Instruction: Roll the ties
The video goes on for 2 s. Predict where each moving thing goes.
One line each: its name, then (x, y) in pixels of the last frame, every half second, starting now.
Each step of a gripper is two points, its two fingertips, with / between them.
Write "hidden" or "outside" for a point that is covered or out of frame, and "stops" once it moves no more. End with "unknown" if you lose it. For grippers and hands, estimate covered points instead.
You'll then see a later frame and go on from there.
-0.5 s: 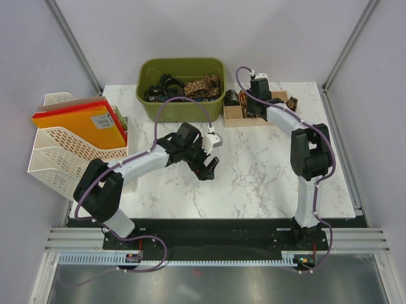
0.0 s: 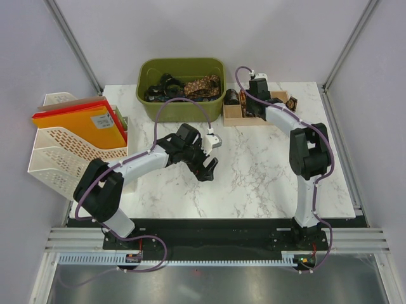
robot's left gripper: (203, 164)/(213, 178) (204, 164)/(213, 179) (205, 165)/(214, 179) (203, 165)/(212, 179) (195, 143)/(207, 157)
robot's right gripper: (252, 107)/(252, 107) (253, 112)/(253, 112) (251, 112)/(254, 112) (243, 112)/(258, 111) (247, 91)/(268, 89)

